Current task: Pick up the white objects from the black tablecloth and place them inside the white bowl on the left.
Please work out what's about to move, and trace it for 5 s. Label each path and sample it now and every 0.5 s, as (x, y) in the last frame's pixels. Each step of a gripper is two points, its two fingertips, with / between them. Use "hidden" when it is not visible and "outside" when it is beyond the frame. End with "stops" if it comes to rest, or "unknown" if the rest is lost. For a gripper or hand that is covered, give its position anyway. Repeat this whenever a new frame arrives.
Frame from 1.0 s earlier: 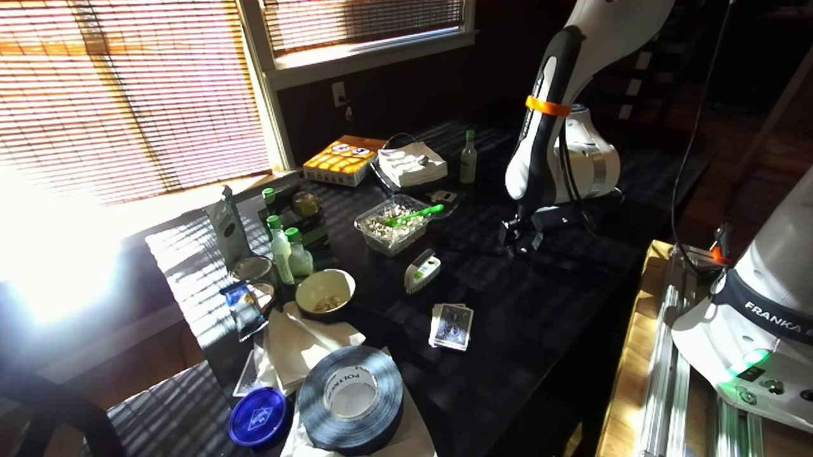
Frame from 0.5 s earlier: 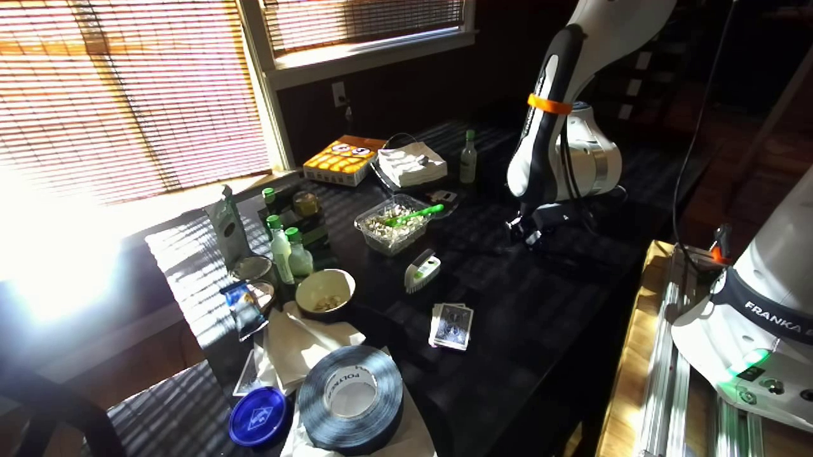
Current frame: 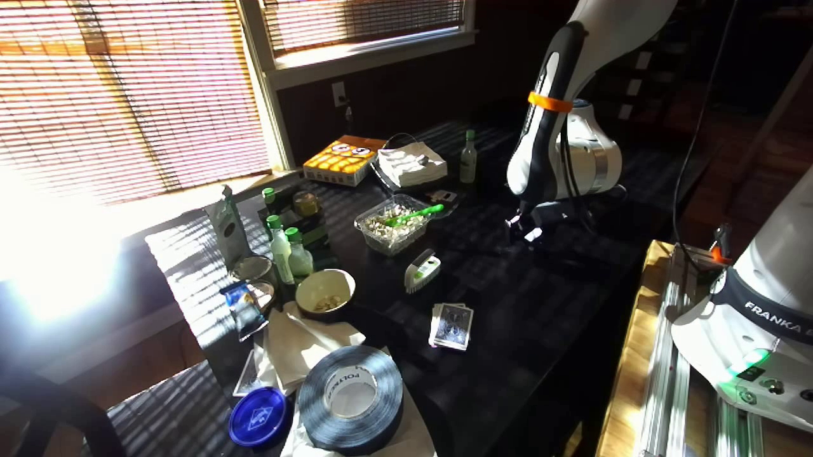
gripper: (524, 246)/(524, 246) (532, 239)/(515, 241) (560, 231)/(529, 238) (559, 237)/(528, 245) (561, 243)/(531, 252) (550, 249)/(534, 253) (545, 251)/(541, 252) (525, 244)/(520, 245) (478, 241)/(475, 243) (475, 239)/(471, 241) (402, 234)/(399, 237)

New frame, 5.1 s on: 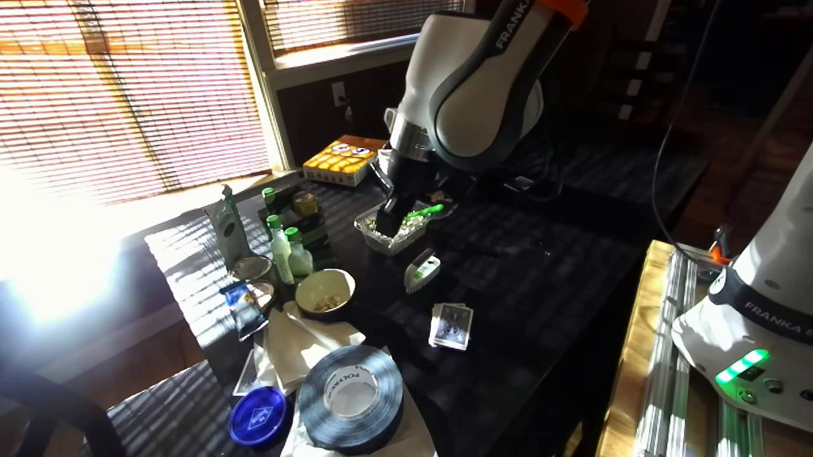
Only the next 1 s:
gripper: (392, 234)/(389, 237) (335, 247)/(332, 251) (331, 243)/(318, 257)

